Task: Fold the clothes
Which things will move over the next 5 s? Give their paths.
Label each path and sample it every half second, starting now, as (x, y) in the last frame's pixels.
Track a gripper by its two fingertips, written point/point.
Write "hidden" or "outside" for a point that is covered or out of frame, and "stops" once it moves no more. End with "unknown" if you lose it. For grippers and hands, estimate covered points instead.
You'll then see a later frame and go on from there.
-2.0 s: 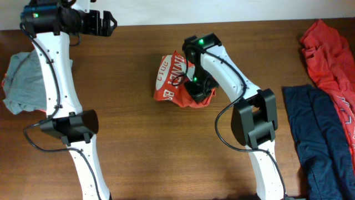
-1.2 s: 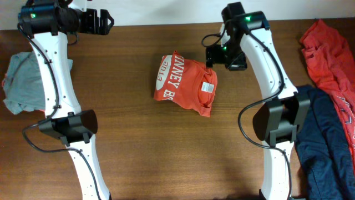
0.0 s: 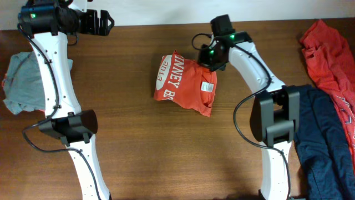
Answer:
red T-shirt with white lettering: (185, 83) (194, 78) (197, 77) (197, 77) (197, 77) (196, 76) (177, 72) (157, 68) stops
robot's left gripper: (87, 21)/(113, 23) (87, 21)/(113, 23) (115, 37)/(137, 39) (178, 50)/(190, 57) (196, 53)/(205, 64) (188, 60)/(201, 69) (150, 60)/(165, 63) (125, 73)/(141, 72) (115, 72)/(134, 74) (127, 63)/(146, 72) (139, 78)/(150, 79)
robot's right gripper: (202, 64)/(202, 64) (210, 44)/(229, 52) (254, 43)/(275, 55) (274, 51)/(294, 66) (272, 53)/(293, 67) (271, 54)/(292, 68) stops

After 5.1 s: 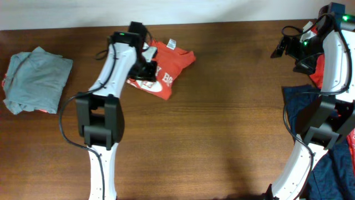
red T-shirt with white lettering: (160, 68) (168, 66) (168, 66) (168, 66) (175, 65) (181, 65) (184, 64) (184, 64) (184, 64) (184, 64) (179, 60)
robot's left gripper: (146, 79)/(156, 81) (168, 78)/(179, 80) (173, 59)/(189, 63) (122, 80)/(137, 81) (132, 83)/(147, 84) (189, 86)/(204, 90) (162, 64)/(179, 66) (134, 46)/(154, 47) (146, 61)/(162, 60) (153, 62)/(168, 59) (184, 66)/(184, 66)

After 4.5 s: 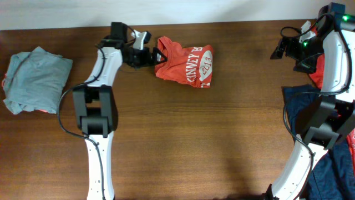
red T-shirt with white lettering: (184, 64) (179, 60) (174, 56) (134, 55) (86, 54) (37, 53) (32, 57) (38, 62) (33, 78) (32, 83) (32, 83)
robot's left gripper: (153, 62)/(168, 59) (184, 66)/(184, 66) (165, 55)/(166, 54) (115, 11)/(117, 10) (4, 30)/(6, 27) (3, 47)/(4, 45) (8, 38)/(9, 35) (19, 71)/(19, 69) (6, 115)/(22, 91) (22, 68)/(46, 60) (52, 62)/(74, 64)
robot's right gripper: (271, 58)/(293, 69) (271, 58)/(293, 69) (271, 58)/(293, 68) (271, 57)/(293, 68) (271, 57)/(293, 68) (270, 60)/(292, 72) (270, 61)/(292, 72) (269, 66)/(292, 76) stops

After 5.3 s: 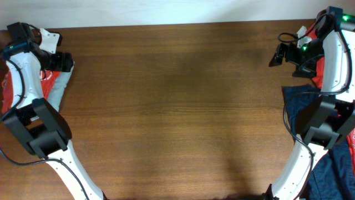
robot's left gripper: (51, 63)/(73, 65) (49, 59)/(73, 59) (44, 36)/(75, 36) (99, 43)/(129, 49) (105, 40)/(134, 47) stops
robot's right gripper: (269, 65)/(292, 75) (272, 56)/(295, 65) (273, 28)/(302, 31) (273, 47)/(314, 42) (265, 101)/(302, 99) (257, 75)/(292, 73) (253, 95)/(287, 89) (247, 119)/(277, 115) (250, 122)/(279, 119) stops

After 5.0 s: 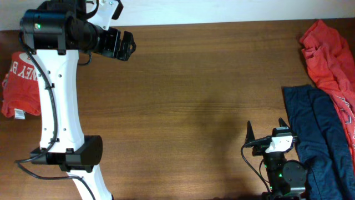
robot's left gripper: (105, 40)/(134, 47) (100, 6)/(133, 16) (111, 57)/(140, 67) (112, 105)/(141, 116) (96, 114)/(127, 119) (94, 121)/(124, 124) (92, 127)/(122, 128) stops

